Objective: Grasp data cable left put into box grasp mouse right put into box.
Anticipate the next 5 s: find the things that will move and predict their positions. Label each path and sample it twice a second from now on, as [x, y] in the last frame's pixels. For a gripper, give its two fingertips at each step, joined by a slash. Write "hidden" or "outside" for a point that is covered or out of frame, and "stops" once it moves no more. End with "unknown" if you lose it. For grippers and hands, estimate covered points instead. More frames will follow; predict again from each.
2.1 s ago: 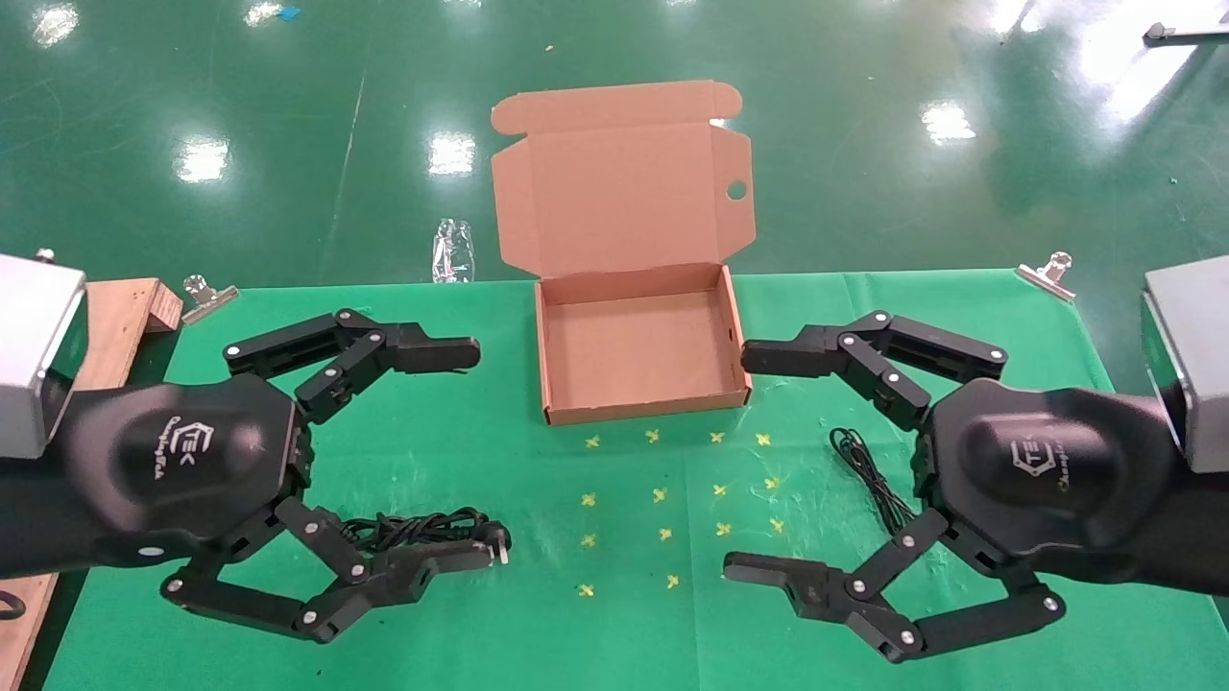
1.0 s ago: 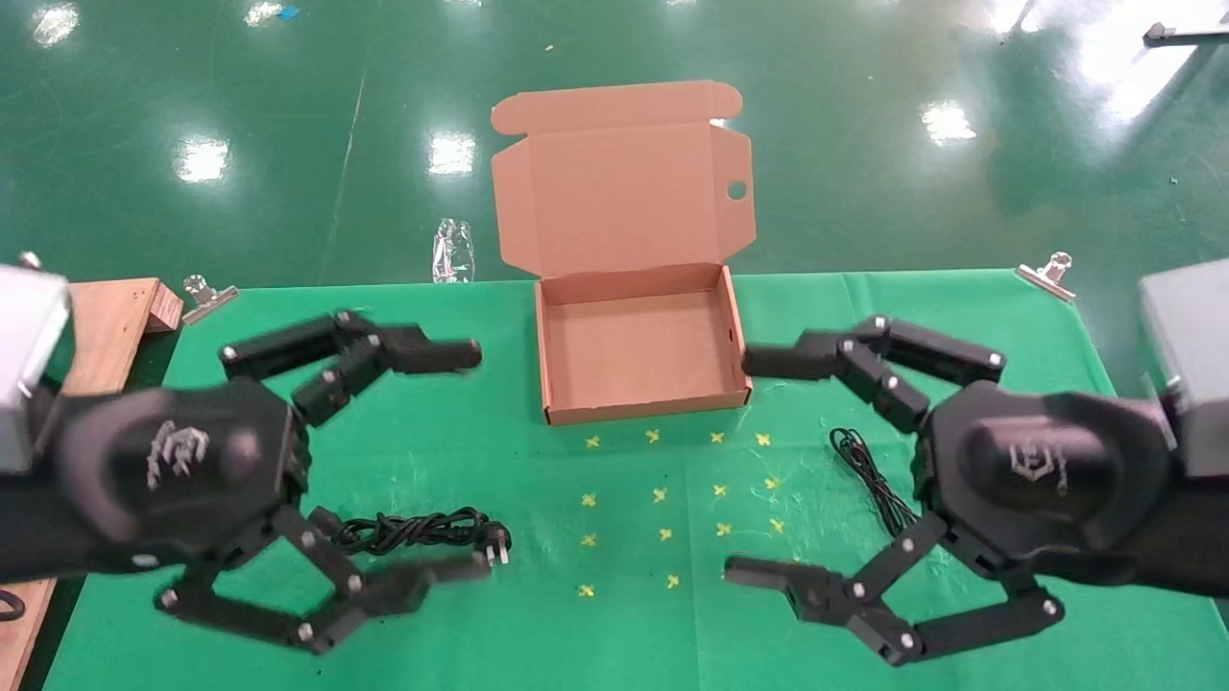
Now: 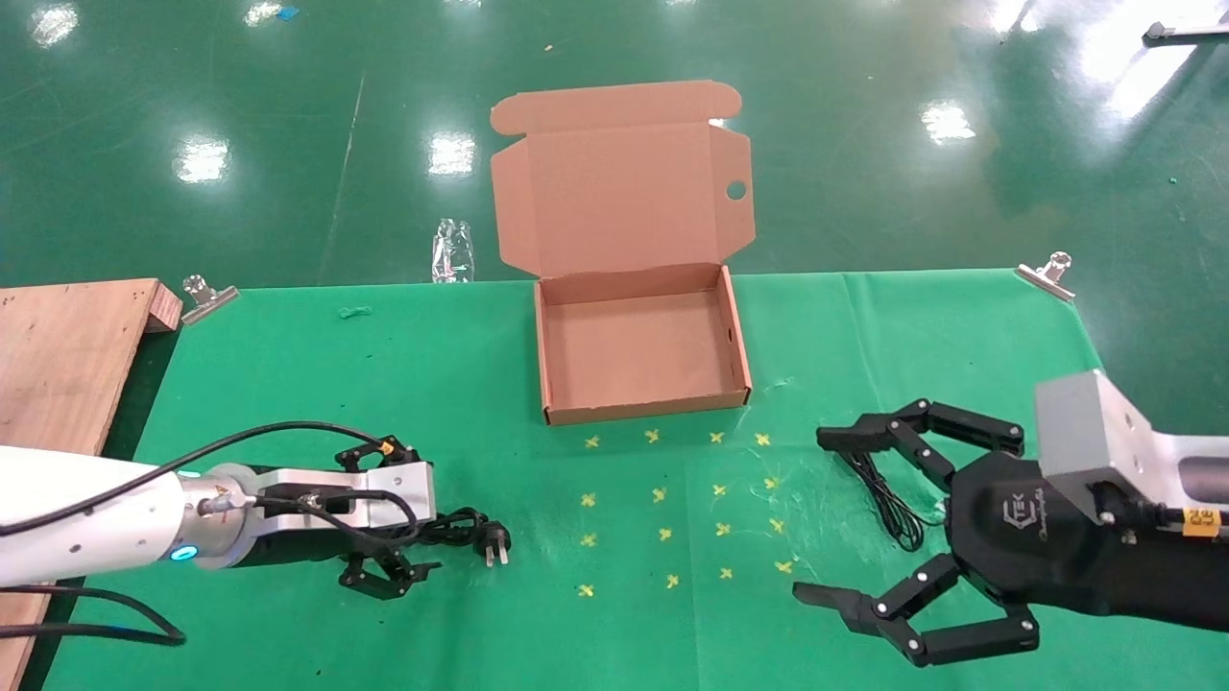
black bundled power cable: [413, 532] [413, 532] [413, 532] [413, 532] [413, 532] [413, 531] [413, 523] [415, 511] [435, 471] [551, 315] [648, 334]
black wired mouse: [922, 493] [922, 493] [922, 493] [922, 493] [922, 493] [922, 493] [922, 493] [922, 489] [933, 464] [965, 336] [933, 256]
robot's left gripper: [424, 567]/[423, 488] [413, 558]/[410, 484] [412, 556]/[409, 482] [412, 556]/[409, 482] [412, 556]/[409, 482] [413, 553]/[410, 485] [417, 542]/[415, 496] [418, 528]/[418, 509] [421, 480]/[420, 465] [565, 342]/[563, 327] [629, 349]/[628, 334]
robot's right gripper: [821, 567]/[837, 449] [848, 583]/[865, 477] [884, 552]/[913, 478] [872, 505]/[910, 449] [866, 500]/[905, 449] [866, 496]/[902, 449] [867, 487]/[891, 455] [871, 476]/[880, 465] [902, 422]/[906, 416] [960, 261]/[966, 254] [967, 191]/[974, 183]

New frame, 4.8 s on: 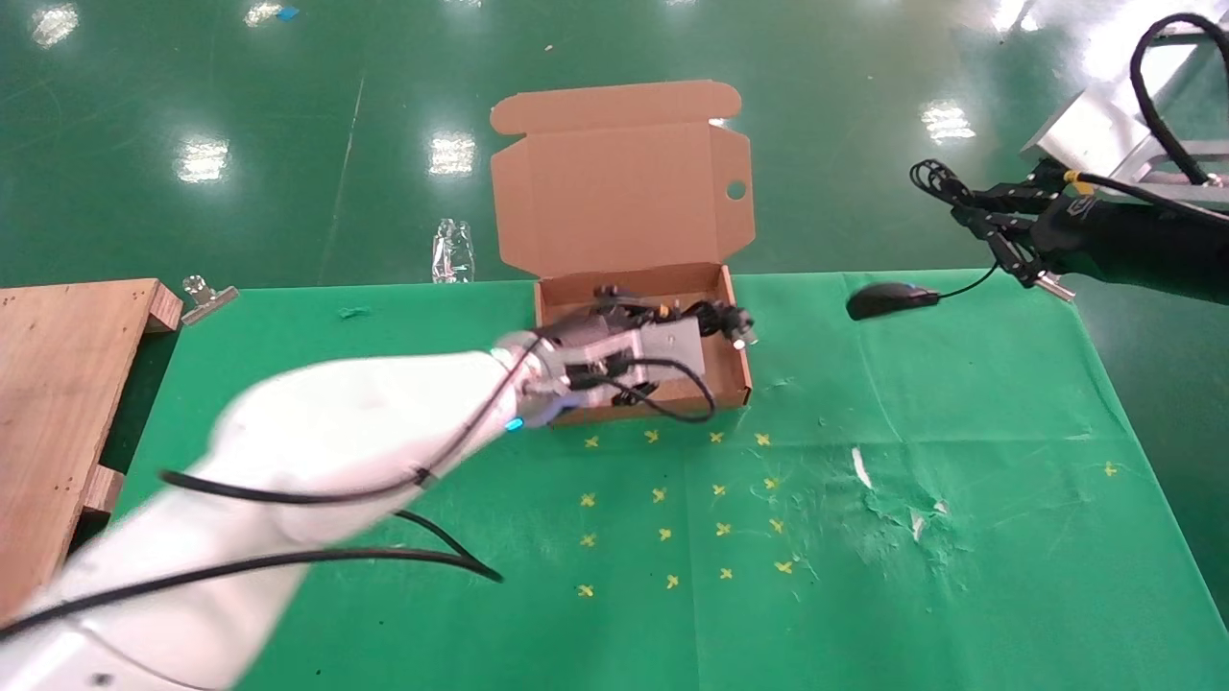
black bundled power cable: [661, 328] [630, 342] stops
black wired mouse: [928, 261] [941, 248] [870, 257] [676, 311] [616, 339] [638, 351] [634, 359] stops
robot's left gripper: [626, 344]/[625, 330] [622, 342]/[621, 325] [459, 262]/[443, 228] [383, 250]/[349, 194] [382, 254]/[343, 190] [383, 254]/[343, 190] [383, 255]/[344, 191] [383, 255]/[344, 191] [383, 255]/[344, 191] [387, 290]/[348, 229] [424, 389]/[387, 332]
robot's right gripper: [969, 210]/[976, 203] [950, 168]/[956, 160] [853, 169]/[859, 160] [668, 234]/[673, 226] [654, 266]/[659, 260] [659, 271]/[667, 259] [656, 297]/[678, 267] [660, 341]/[697, 289] [676, 377]/[715, 305] [716, 440]/[743, 331] [768, 528]/[777, 371]

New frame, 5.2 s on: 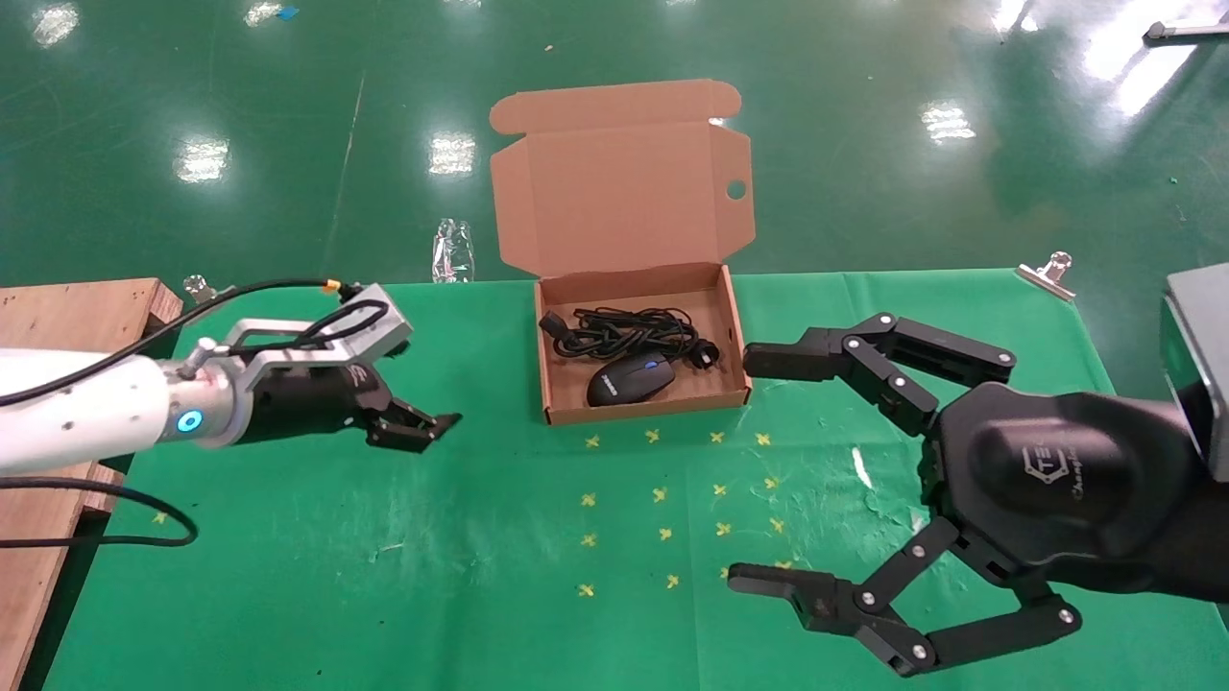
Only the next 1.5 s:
robot's left gripper: [446, 420]/[409, 361] [495, 471]/[466, 397] [501, 512]/[486, 393] [451, 556]/[452, 381]

